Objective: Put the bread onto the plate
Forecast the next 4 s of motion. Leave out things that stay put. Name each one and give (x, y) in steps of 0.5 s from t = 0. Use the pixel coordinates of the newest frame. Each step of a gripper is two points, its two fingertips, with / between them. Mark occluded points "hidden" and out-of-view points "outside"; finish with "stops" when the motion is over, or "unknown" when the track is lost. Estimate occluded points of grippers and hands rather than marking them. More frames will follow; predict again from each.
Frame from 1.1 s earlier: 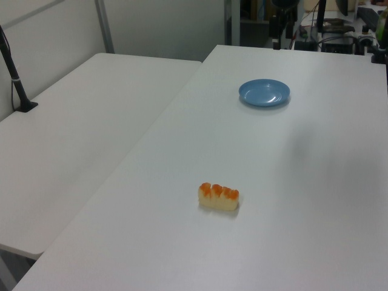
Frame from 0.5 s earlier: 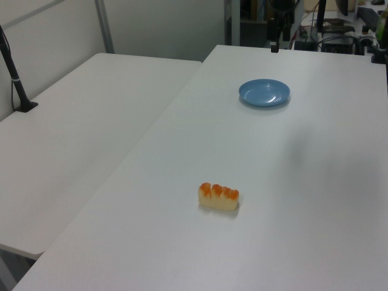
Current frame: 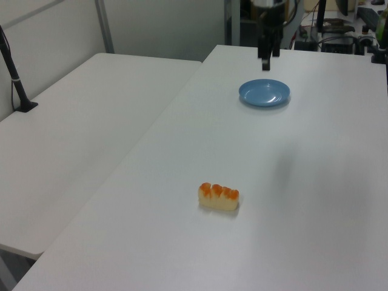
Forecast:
bread with orange top: (218, 197) (218, 197) (218, 197) (214, 198) (219, 162) (233, 101) (257, 70) (261, 87) (261, 90)
gripper: (275, 56)/(266, 69) (231, 129)/(220, 145) (225, 178)/(214, 199) (221, 193)/(212, 211) (227, 176)/(223, 186) (238, 93)/(234, 101) (263, 63)/(259, 70) (265, 81)/(261, 90) (277, 55)/(266, 68)

